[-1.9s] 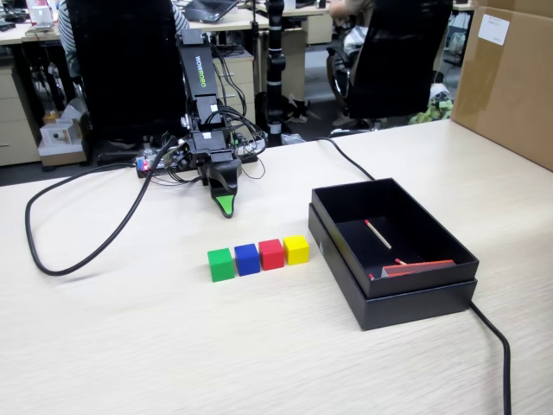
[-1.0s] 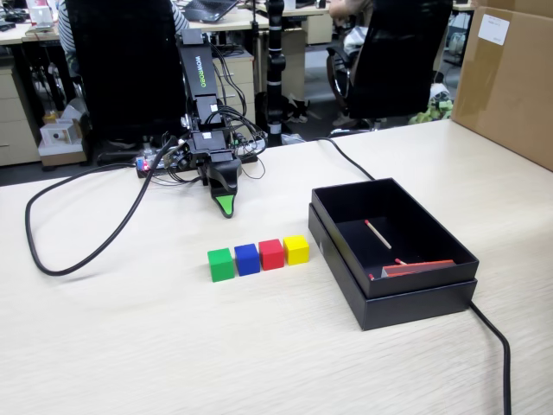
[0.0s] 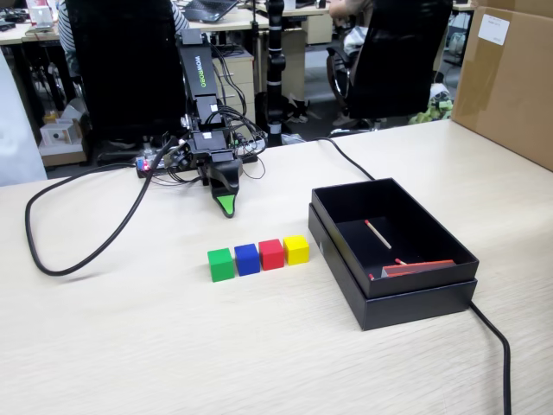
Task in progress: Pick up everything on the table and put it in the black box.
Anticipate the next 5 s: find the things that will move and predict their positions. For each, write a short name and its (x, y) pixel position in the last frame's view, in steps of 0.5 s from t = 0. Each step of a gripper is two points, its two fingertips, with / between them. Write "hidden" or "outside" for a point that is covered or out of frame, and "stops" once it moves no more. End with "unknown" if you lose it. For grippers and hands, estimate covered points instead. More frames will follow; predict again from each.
green cube: (221, 265) (221, 265) (221, 265) (221, 265) (221, 265) (221, 265) (221, 265) (221, 265) (242, 252) (295, 220) (348, 188)
black robot gripper: (230, 216)/(230, 213) (227, 213)/(232, 204) (222, 190)/(229, 181) (218, 164)/(225, 158) (213, 167)/(217, 166) (209, 208)/(208, 219) (213, 246)/(213, 266) (216, 261)/(217, 283) (237, 252)/(240, 271) (288, 222)/(299, 235) (340, 192)/(359, 200)

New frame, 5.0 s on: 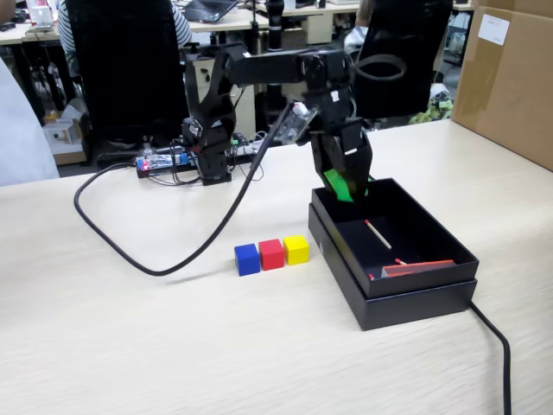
green cube: (348, 188) (353, 230) stops
blue cube: (247, 259) (247, 259) (247, 259) (247, 259) (247, 259) (247, 259) (247, 258) (277, 241) (329, 212) (352, 229) (354, 247)
black robot gripper: (340, 192)/(359, 200) (343, 225)/(359, 239) (333, 194)/(362, 197) (295, 212)/(313, 222) (257, 230)/(263, 247) (243, 248)/(245, 270) (244, 256)/(245, 277) (273, 240)/(279, 257) (322, 212)/(337, 223) (343, 224)/(365, 236) (332, 223)/(367, 232)

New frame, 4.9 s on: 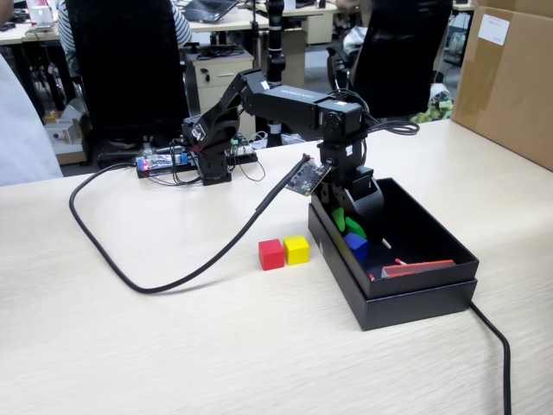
red cube: (271, 254) (271, 254) (271, 254) (271, 254) (273, 254) (272, 247) (316, 193) (348, 192) (349, 214) stops
black robot gripper: (341, 231)/(379, 240) (293, 193)/(318, 196) (259, 182)/(272, 185) (257, 217)/(263, 232) (266, 249)/(271, 272) (266, 247)/(270, 267) (307, 197)/(318, 207) (337, 195)/(356, 204) (323, 187)/(349, 190) (286, 173)/(307, 176) (274, 199)/(289, 210)

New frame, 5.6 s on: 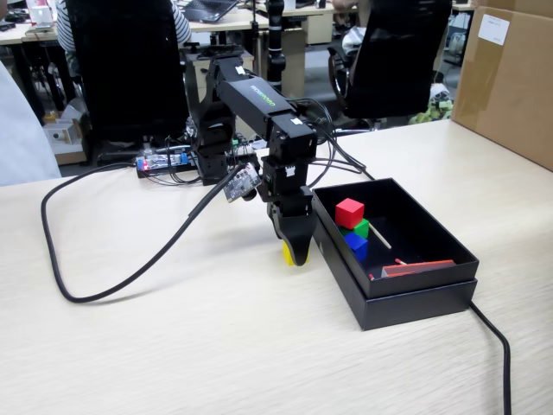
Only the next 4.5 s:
yellow cube: (296, 250) (294, 247) (337, 219) (356, 229) (359, 234) stops
black robot gripper: (287, 243)/(300, 265) (288, 247)/(294, 264) (327, 220)/(342, 233) (344, 224)/(364, 236) (330, 209)/(355, 213) (272, 155)/(286, 130) (230, 203)/(232, 187) (224, 217)/(225, 214) stops

